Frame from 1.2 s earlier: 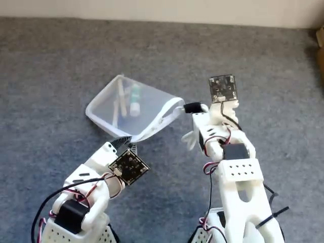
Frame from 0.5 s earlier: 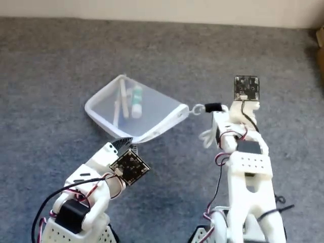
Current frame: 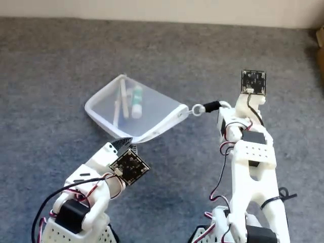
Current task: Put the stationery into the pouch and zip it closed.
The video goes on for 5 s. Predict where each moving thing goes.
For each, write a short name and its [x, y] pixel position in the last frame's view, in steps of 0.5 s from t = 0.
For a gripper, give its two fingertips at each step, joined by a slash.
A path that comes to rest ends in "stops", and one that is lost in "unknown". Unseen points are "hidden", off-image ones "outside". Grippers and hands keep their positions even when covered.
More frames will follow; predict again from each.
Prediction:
clear zippered pouch: [134, 108] [133, 108] [135, 113] [136, 117] [137, 120] [138, 123] stops
left gripper: [133, 138]/[136, 141] [131, 139]/[133, 142] [126, 141]/[129, 144] [110, 142]/[125, 145] [95, 143]/[121, 146] [82, 144]/[116, 146] [80, 145]/[111, 146] [79, 147]/[105, 146] [77, 147]/[94, 146] [77, 147]/[82, 147] [77, 147]/[82, 147]
right gripper: [231, 116]/[234, 113] [228, 119]/[231, 115] [214, 119]/[218, 115] [210, 133]/[214, 129] [207, 147]/[210, 143] [204, 160]/[207, 156] [204, 167]/[208, 164] [205, 175]/[209, 172] [205, 178]/[208, 174] [200, 173]/[203, 167] [194, 170]/[196, 161]

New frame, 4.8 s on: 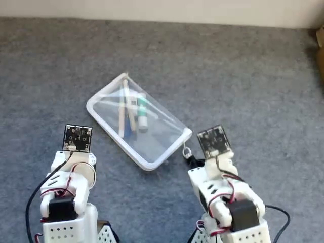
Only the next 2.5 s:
left gripper: [77, 147]/[82, 147] [77, 147]/[82, 147] [87, 149]/[91, 150] [96, 152]/[100, 153] [101, 161]/[105, 163] [100, 171]/[104, 172]
right gripper: [196, 171]/[198, 162] [191, 169]/[192, 158] [198, 165]/[199, 153] [204, 168]/[206, 156] [207, 175]/[209, 167] [207, 175]/[209, 169]

